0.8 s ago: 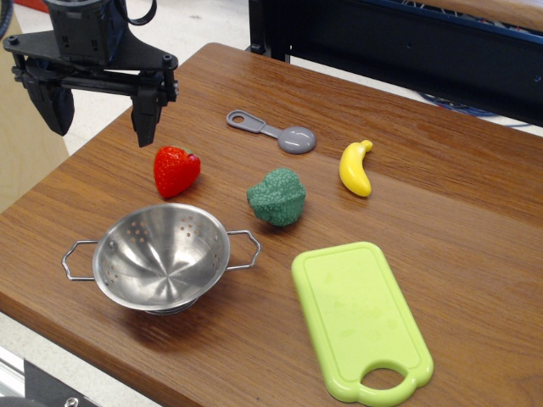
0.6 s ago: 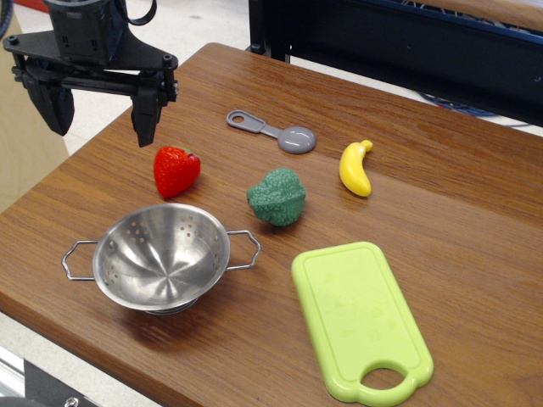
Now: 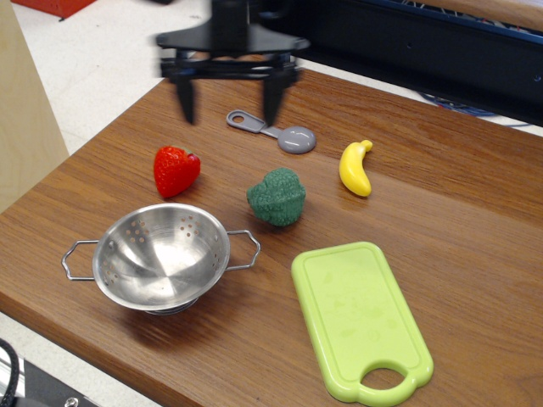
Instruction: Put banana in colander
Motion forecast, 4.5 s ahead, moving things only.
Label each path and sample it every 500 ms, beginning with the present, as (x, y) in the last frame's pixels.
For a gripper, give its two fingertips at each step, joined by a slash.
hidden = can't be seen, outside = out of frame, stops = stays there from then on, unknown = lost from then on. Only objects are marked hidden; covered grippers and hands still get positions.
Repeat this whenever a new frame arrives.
yellow toy banana: (355, 169) (355, 169) (355, 169) (357, 169) (362, 169) (350, 153) (263, 175) (159, 211) (154, 250) (165, 266)
black robot gripper: (190, 123)/(270, 125) (290, 130)/(356, 125) (322, 153)/(383, 147) (336, 175)/(391, 170) (342, 183)/(383, 178) (328, 169)/(365, 164) (240, 191)/(281, 188) (137, 225)/(180, 225) (114, 235)/(185, 241) (106, 213)/(191, 217)

